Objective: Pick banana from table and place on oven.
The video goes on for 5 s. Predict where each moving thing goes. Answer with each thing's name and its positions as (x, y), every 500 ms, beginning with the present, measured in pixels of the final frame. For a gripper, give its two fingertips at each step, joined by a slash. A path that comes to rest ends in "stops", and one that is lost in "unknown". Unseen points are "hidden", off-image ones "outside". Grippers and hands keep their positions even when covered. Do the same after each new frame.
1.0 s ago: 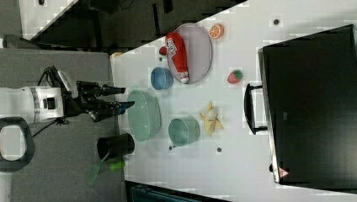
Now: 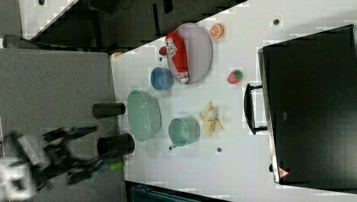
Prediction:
peeled plush banana: (211, 118) (211, 118) (211, 118) (211, 117) (211, 116) (211, 114) (170, 119) (129, 126) (140, 129) (212, 124) (284, 118)
black robot gripper: (97, 128)/(115, 153) (134, 121)/(151, 143) (172, 114)/(186, 132) (195, 112)/(207, 125) (199, 116)/(208, 124) (204, 119)/(209, 123) (162, 126)/(166, 129) (119, 132)/(123, 137) (130, 137)/(135, 141) (200, 134)/(206, 140) (269, 132)/(277, 138)

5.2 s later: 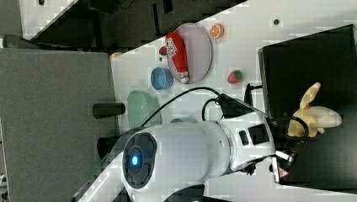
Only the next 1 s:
peeled plush banana: (312, 116) (301, 112) (292, 109)
black robot gripper: (297, 131)/(305, 137) (269, 123)/(287, 138) (248, 117)/(274, 138)

